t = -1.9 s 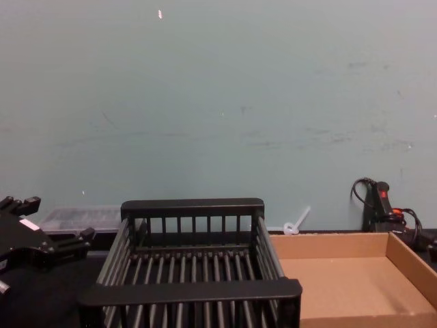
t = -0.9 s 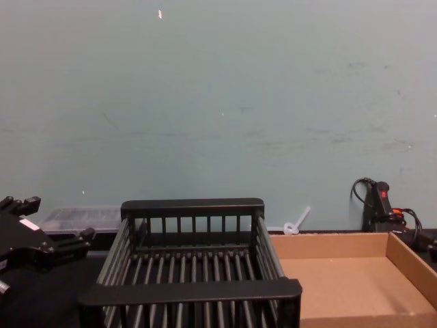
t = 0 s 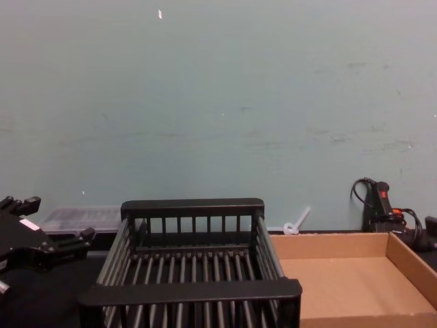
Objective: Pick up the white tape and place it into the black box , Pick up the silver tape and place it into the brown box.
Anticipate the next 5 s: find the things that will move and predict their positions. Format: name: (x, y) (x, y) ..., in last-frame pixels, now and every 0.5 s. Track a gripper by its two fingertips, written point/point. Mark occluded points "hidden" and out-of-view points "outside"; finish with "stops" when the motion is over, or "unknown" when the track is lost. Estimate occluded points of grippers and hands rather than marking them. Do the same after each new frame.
right gripper: (429, 224)/(436, 198) (420, 260)/(431, 228) (382, 314)/(417, 277) (383, 323)/(415, 305) (384, 327)/(414, 322) outside outside outside outside outside outside

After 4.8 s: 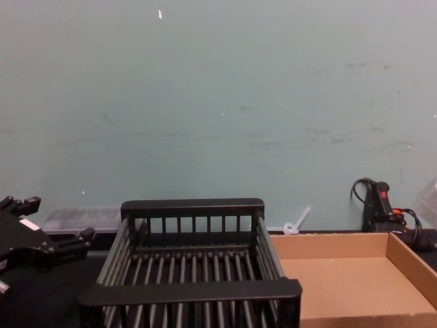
silver tape roll: hidden hidden hidden hidden hidden (360, 327) (369, 280) (369, 272) (367, 284) (366, 296) (366, 296)
right gripper: outside outside outside outside outside (358, 312)/(367, 300) (370, 262)/(379, 254) (371, 252)/(381, 245) (368, 257)/(381, 248) (365, 261)/(381, 251) (356, 266)/(389, 248)

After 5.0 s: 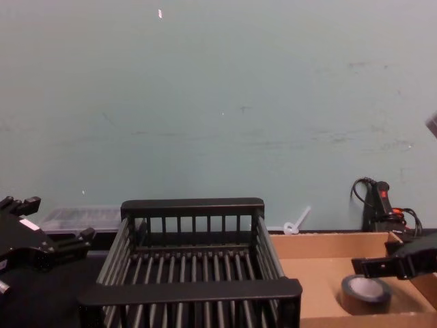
right gripper: (356, 266)/(389, 248) (354, 264)/(394, 244) (382, 257)/(423, 236) (423, 262)/(436, 241) outside outside outside outside outside outside outside

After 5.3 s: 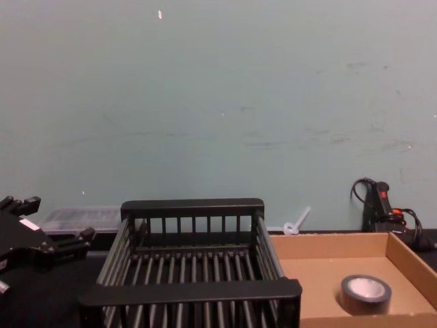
white tape roll: hidden hidden hidden hidden hidden hidden hidden hidden (414, 319) (368, 287) (322, 255)

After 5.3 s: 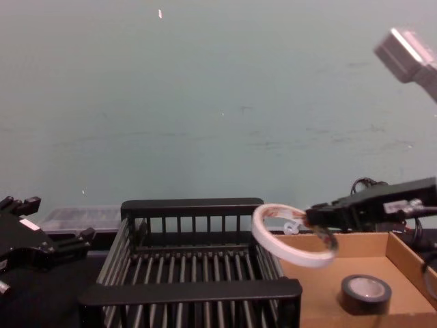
white tape roll: (294, 236) (261, 234) (233, 233) (229, 242) (228, 274) (228, 293) stops
right gripper: (309, 218)/(314, 211) (276, 217)/(281, 211) (247, 217)/(252, 212) (243, 219)/(250, 213) (237, 222)/(256, 210) (229, 226)/(263, 206) (253, 209)/(293, 187) (300, 216)/(344, 193) (349, 248)/(398, 222) (363, 255)/(413, 229) (363, 256)/(414, 230)

